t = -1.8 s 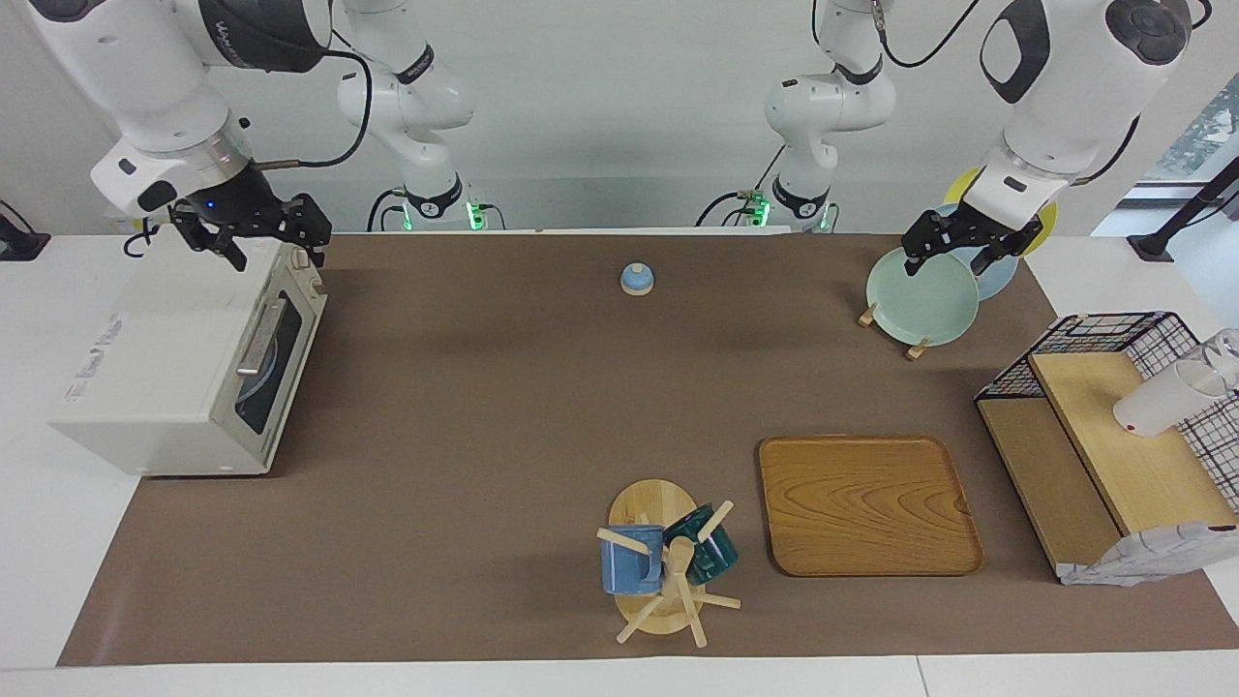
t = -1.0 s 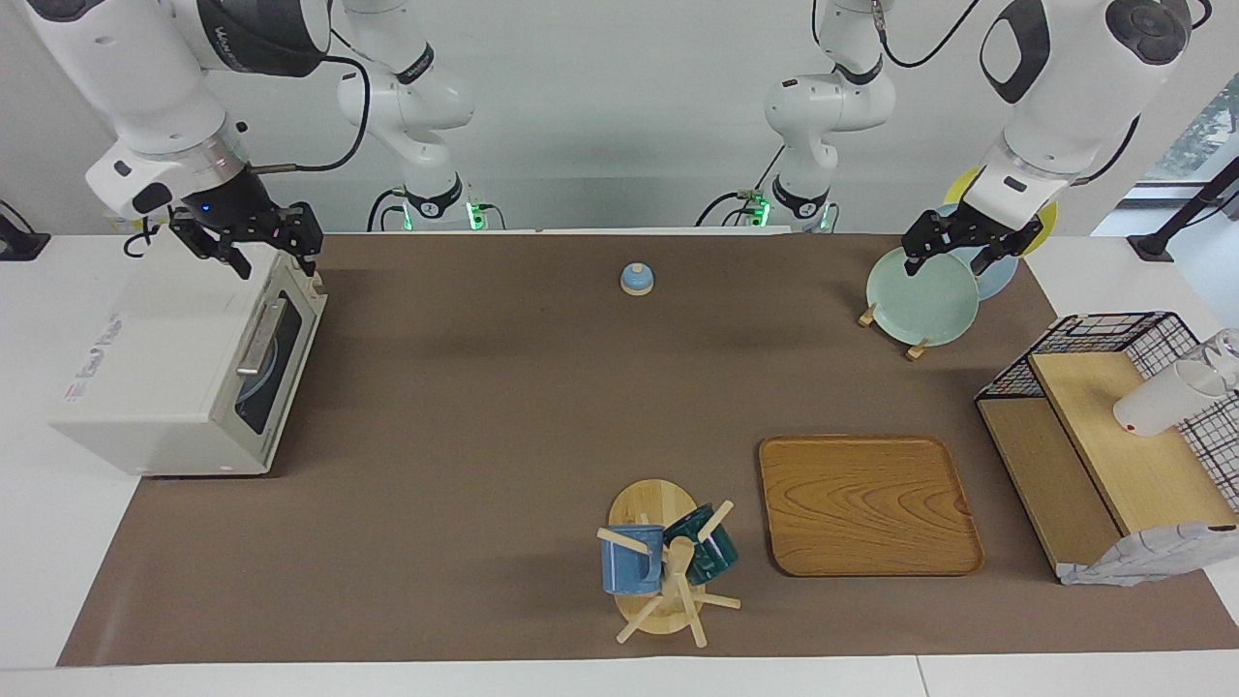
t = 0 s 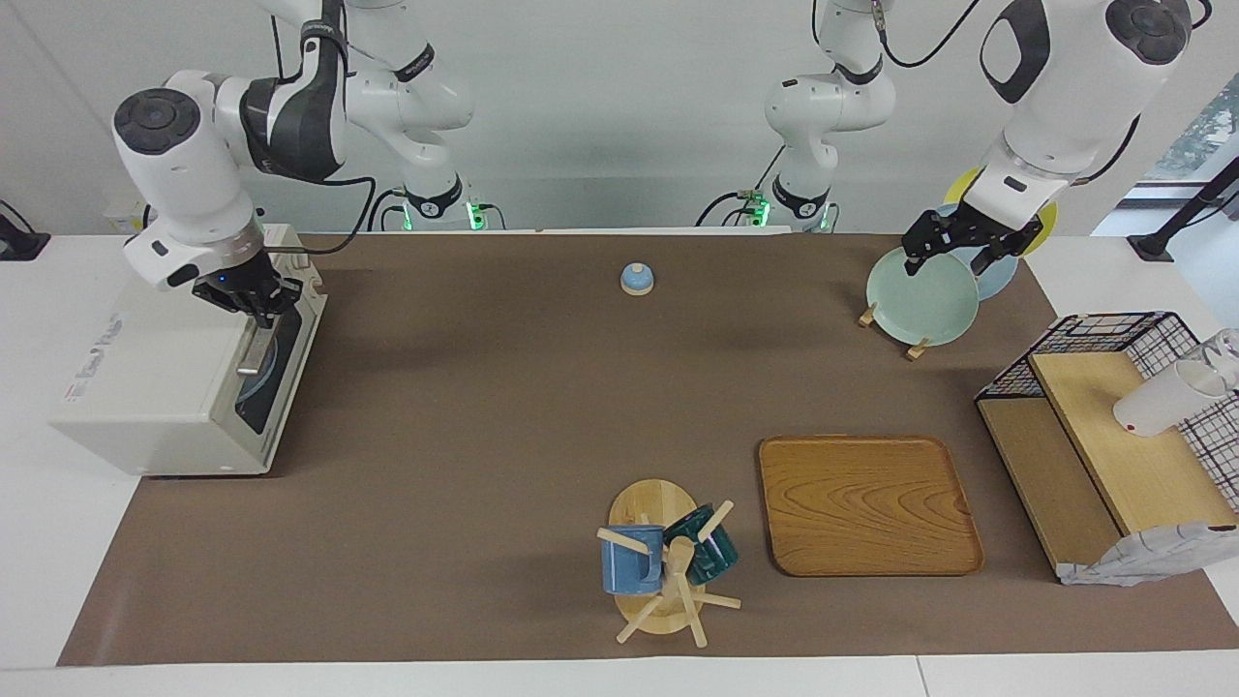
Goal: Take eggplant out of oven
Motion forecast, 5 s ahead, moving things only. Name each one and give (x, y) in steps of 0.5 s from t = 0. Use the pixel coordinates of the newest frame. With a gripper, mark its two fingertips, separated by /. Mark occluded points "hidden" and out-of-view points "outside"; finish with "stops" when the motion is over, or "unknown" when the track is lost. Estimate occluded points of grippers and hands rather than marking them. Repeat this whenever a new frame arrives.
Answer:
oven door: (281, 362) (286, 364) (314, 374) (333, 387) stops
light blue plate: (267, 368) (267, 368) (267, 368) (267, 368) (267, 368) (267, 368) (267, 368) (276, 377) (348, 375) (467, 365) (582, 365)
dark purple eggplant: hidden hidden (259, 358) (268, 359) (273, 360) (273, 360) (273, 360) (279, 369) (348, 366) (466, 356) (585, 358)
robot's left gripper: (914, 270)/(975, 269) (914, 270)/(975, 269) (914, 270)/(975, 269) (914, 270)/(976, 268) (915, 270)/(976, 268) (915, 270)/(976, 268) (915, 270)/(977, 268) (922, 270)/(983, 267) (922, 270)/(983, 267) (930, 272)/(991, 268) (949, 278)/(1009, 273)
robot's right gripper: (265, 327)/(265, 327) (281, 334)/(282, 334) (359, 371)/(359, 371) (393, 406)/(393, 406) (405, 396)/(418, 396) (341, 360)/(377, 361) (320, 362)/(355, 361) (329, 366)/(337, 366) (397, 356)/(399, 356) (559, 342)/(560, 342) (675, 376)/(677, 376)

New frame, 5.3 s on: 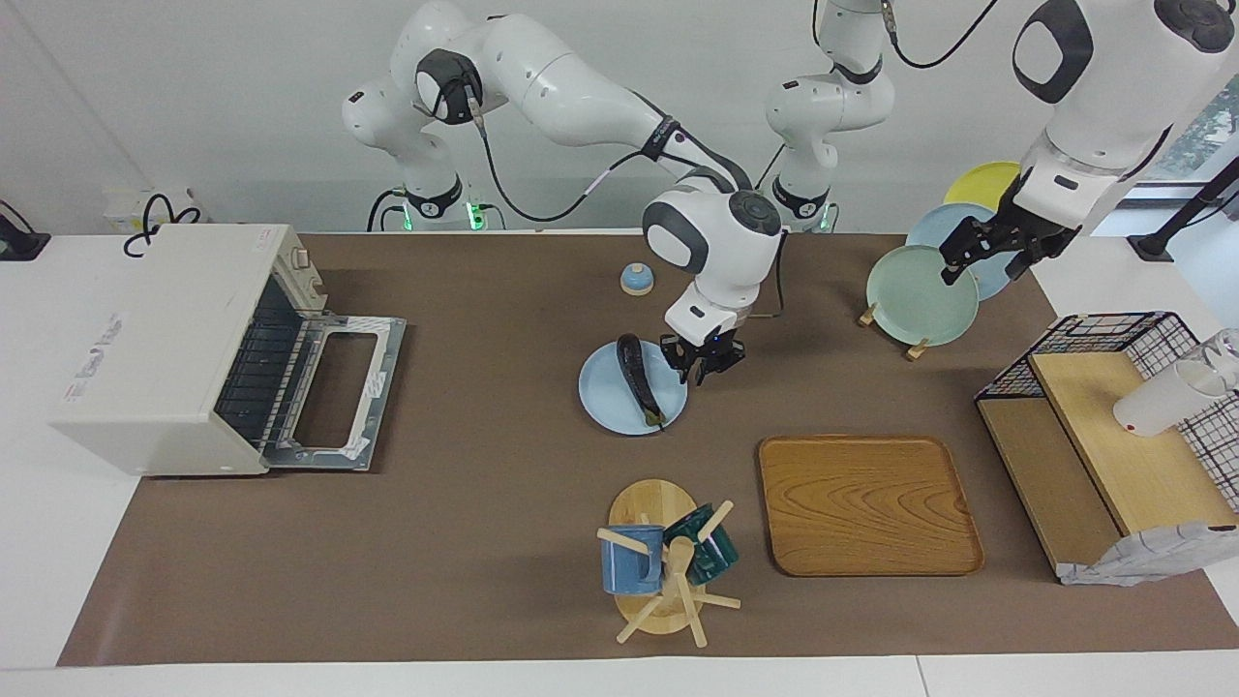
oven door: (339, 393) (339, 393) (339, 393) (339, 393) (339, 393) (338, 391) (329, 383) (308, 372) (282, 362) stops
dark purple eggplant: (639, 381) (639, 381) (639, 381) (639, 381) (639, 381) (639, 381) (649, 386) (738, 415) (886, 466) (903, 504) (895, 532)
robot's left gripper: (952, 279)/(1011, 274) (935, 282)/(996, 278) (788, 317)/(842, 309) (642, 363)/(691, 351) (608, 378)/(655, 367) (615, 378)/(647, 371) (625, 382)/(645, 377) (720, 401)/(742, 394) (860, 451)/(883, 447) (884, 508)/(906, 504) (866, 512)/(895, 509)
robot's right gripper: (683, 383)/(695, 384) (601, 388)/(628, 389) (490, 377)/(490, 377) (421, 387)/(421, 387) (397, 390)/(397, 390) (393, 389)/(394, 389) (378, 370)/(378, 370) (331, 347)/(331, 347) (272, 315)/(272, 315) (247, 254)/(301, 247) (243, 269)/(314, 261)

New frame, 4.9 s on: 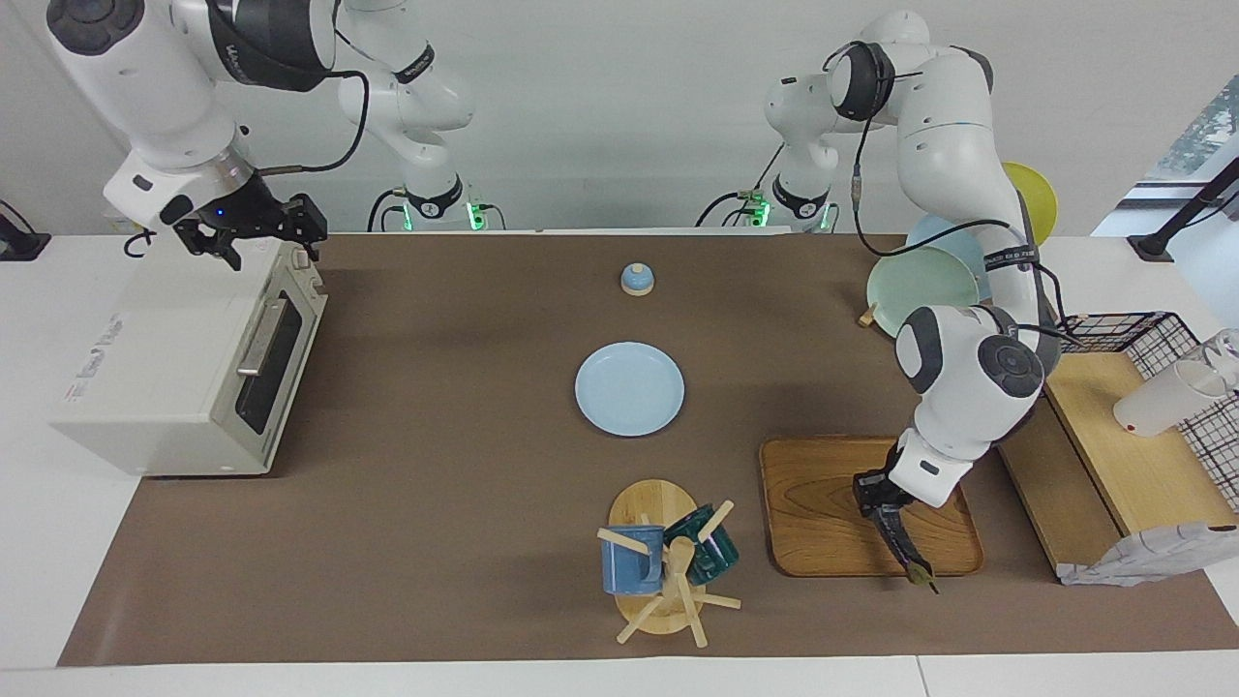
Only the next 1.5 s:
robot's left gripper: (868, 512)/(893, 510) (875, 490)/(929, 484) (948, 369)/(1007, 360) (938, 269)/(999, 262)

